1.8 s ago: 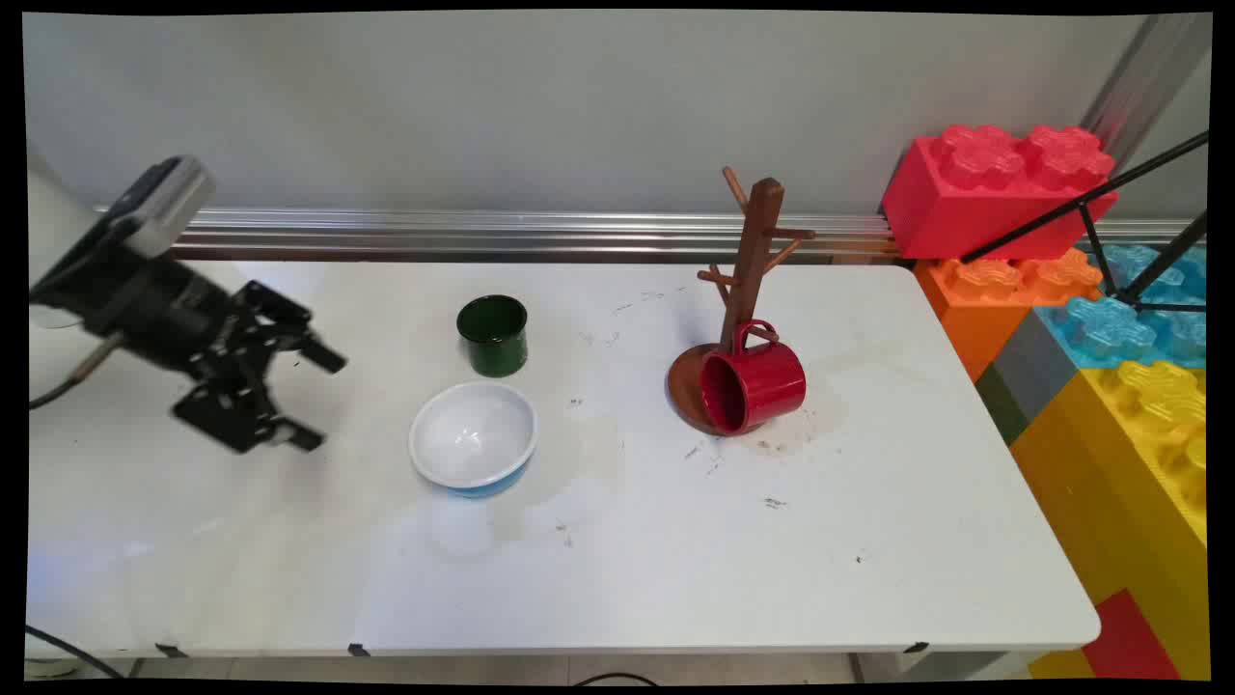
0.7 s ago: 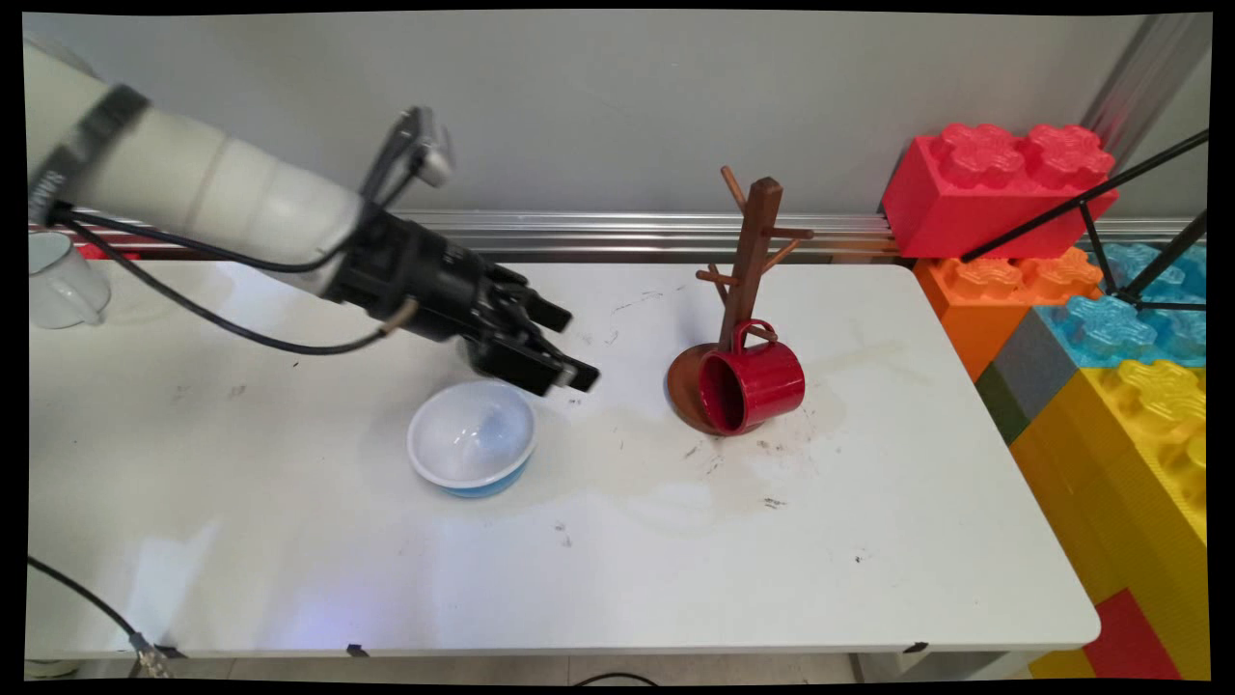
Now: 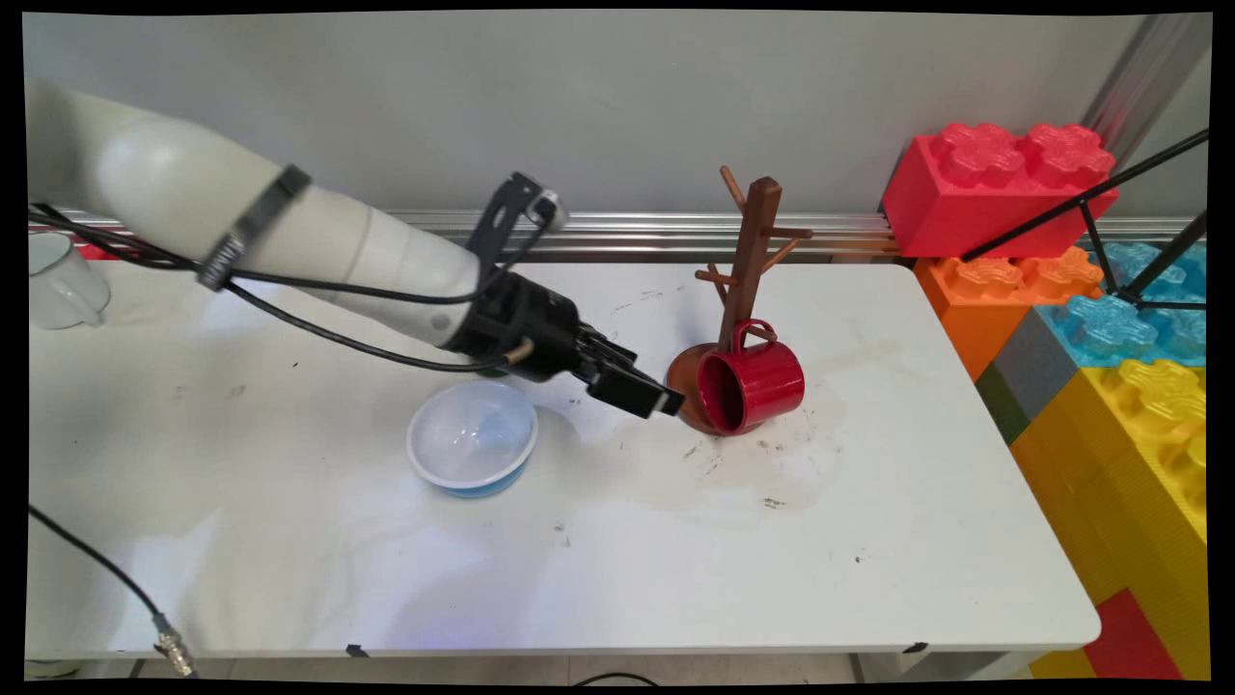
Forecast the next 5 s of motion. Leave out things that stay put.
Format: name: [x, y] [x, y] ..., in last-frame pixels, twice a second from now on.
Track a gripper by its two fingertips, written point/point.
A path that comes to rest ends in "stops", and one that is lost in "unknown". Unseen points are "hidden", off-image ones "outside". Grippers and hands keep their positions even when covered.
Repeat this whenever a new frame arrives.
red mug: [753, 384] [753, 384] [753, 384] [753, 384] [753, 384] [753, 384] [753, 384] [759, 382] [766, 383] [772, 385] [794, 384]
robot gripper: [679, 405]/[635, 361] [710, 412]/[660, 375] [739, 419]/[687, 390] [760, 418]/[706, 389] [781, 417]/[724, 388] [803, 414]/[742, 387] [815, 413]/[754, 386] [804, 409]/[766, 392] [786, 410]/[775, 402] [785, 414]/[778, 406] [807, 415]/[798, 407]

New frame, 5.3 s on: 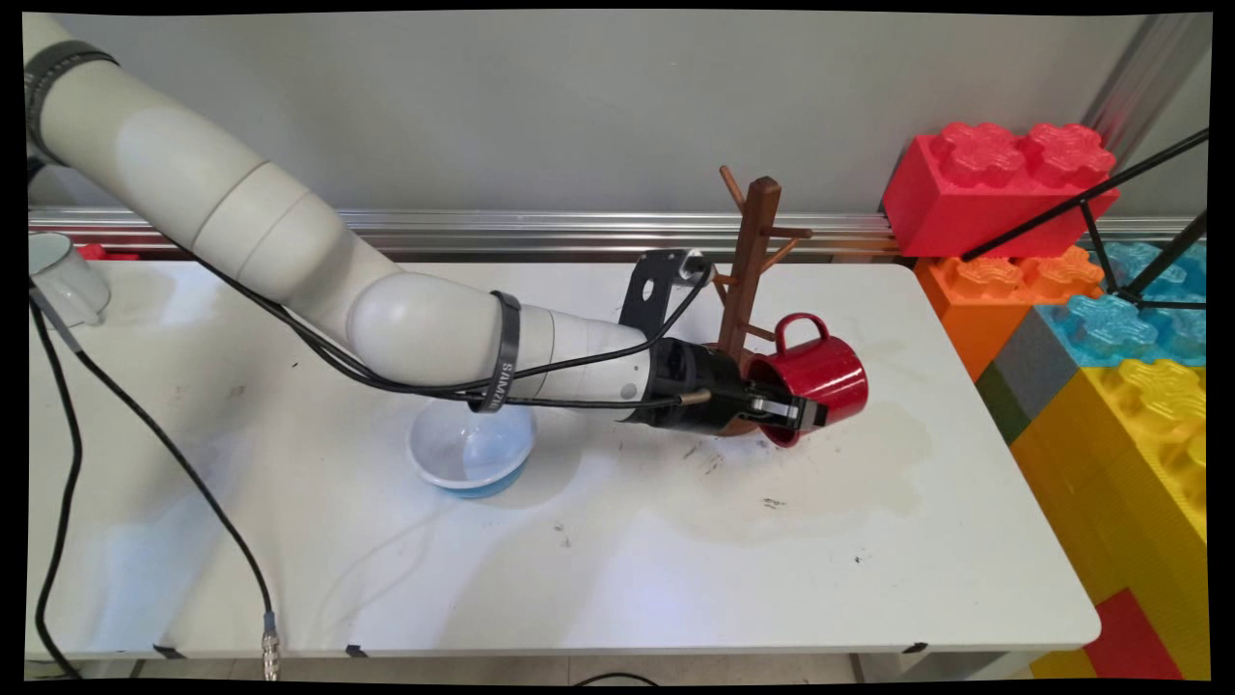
red mug: [810, 384] [793, 400] [771, 412] [720, 404] [685, 391] [663, 391] [644, 405] [626, 420] [606, 436] [587, 452] [586, 467]
robot gripper: [824, 417]/[814, 409] [806, 435]/[797, 426] [784, 449]/[774, 439] [728, 442]/[720, 432] [692, 431]/[684, 422] [671, 429]/[663, 421] [653, 441]/[646, 433] [635, 453]/[629, 446] [619, 467]/[614, 459] [603, 482]/[599, 474] [605, 496]/[600, 488]

